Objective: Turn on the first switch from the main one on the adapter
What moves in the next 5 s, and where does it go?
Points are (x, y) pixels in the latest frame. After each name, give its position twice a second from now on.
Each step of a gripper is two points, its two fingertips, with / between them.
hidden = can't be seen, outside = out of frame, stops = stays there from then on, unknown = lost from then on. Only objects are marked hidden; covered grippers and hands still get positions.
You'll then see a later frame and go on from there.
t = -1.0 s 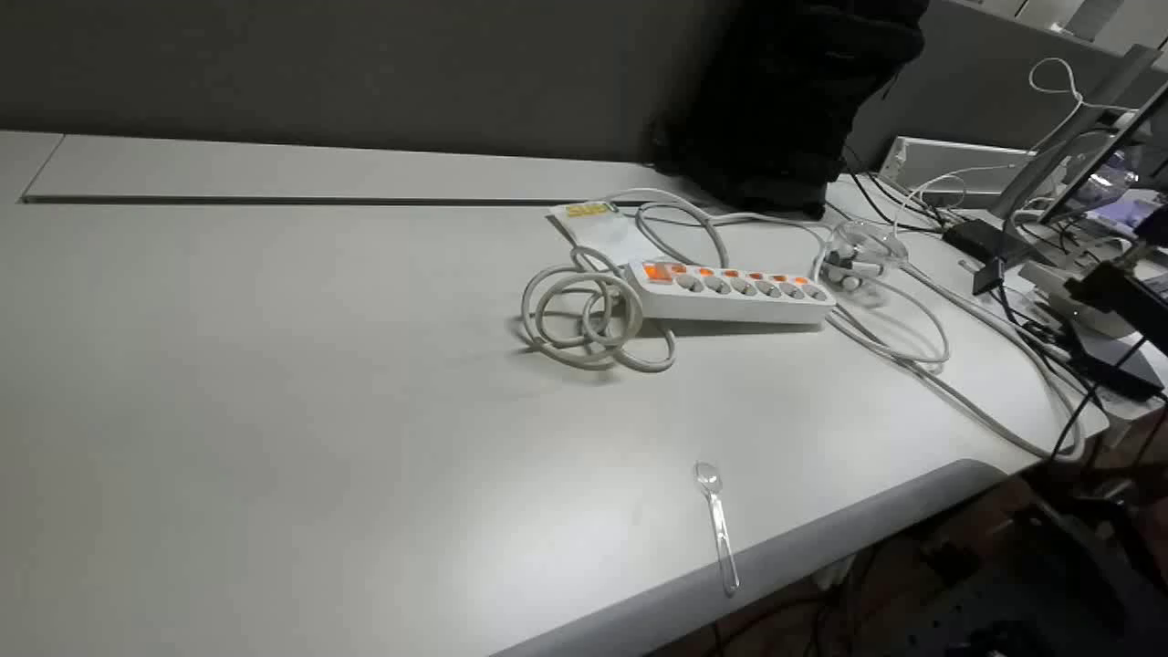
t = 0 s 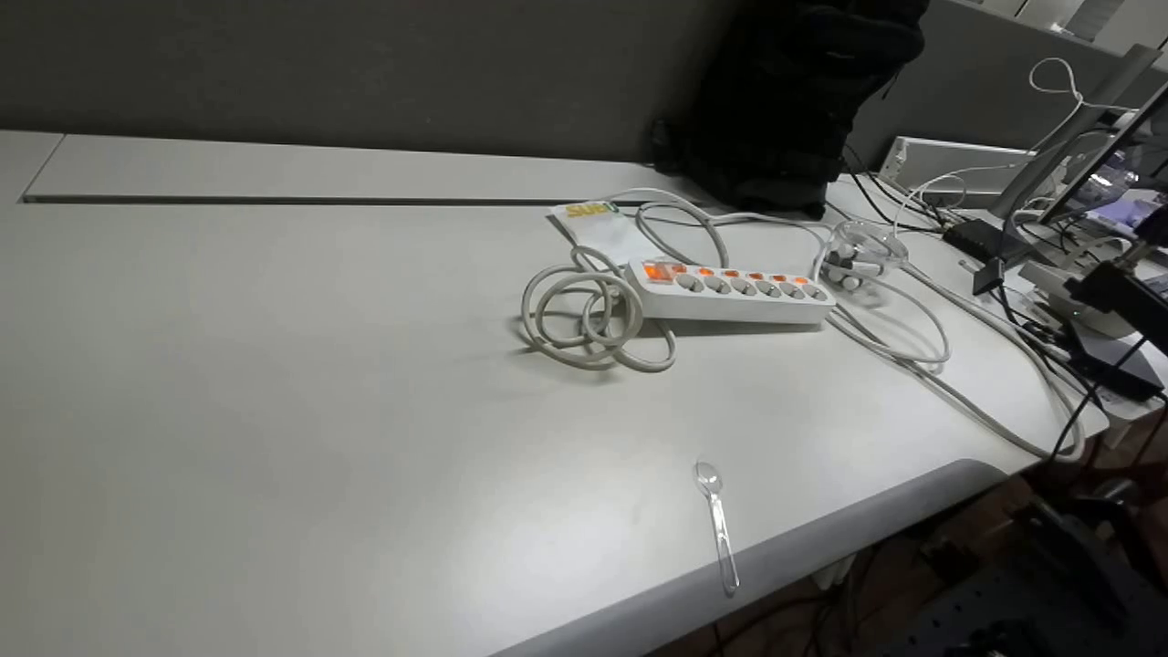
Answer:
black robot gripper: outside outside (790, 71)/(838, 88) (784, 85)/(816, 95) (779, 108)/(798, 114) (777, 133)/(796, 138) (776, 158)/(794, 163) (750, 199)/(759, 203) (717, 235)/(724, 239) (699, 256)/(707, 258) (691, 263)/(699, 265)

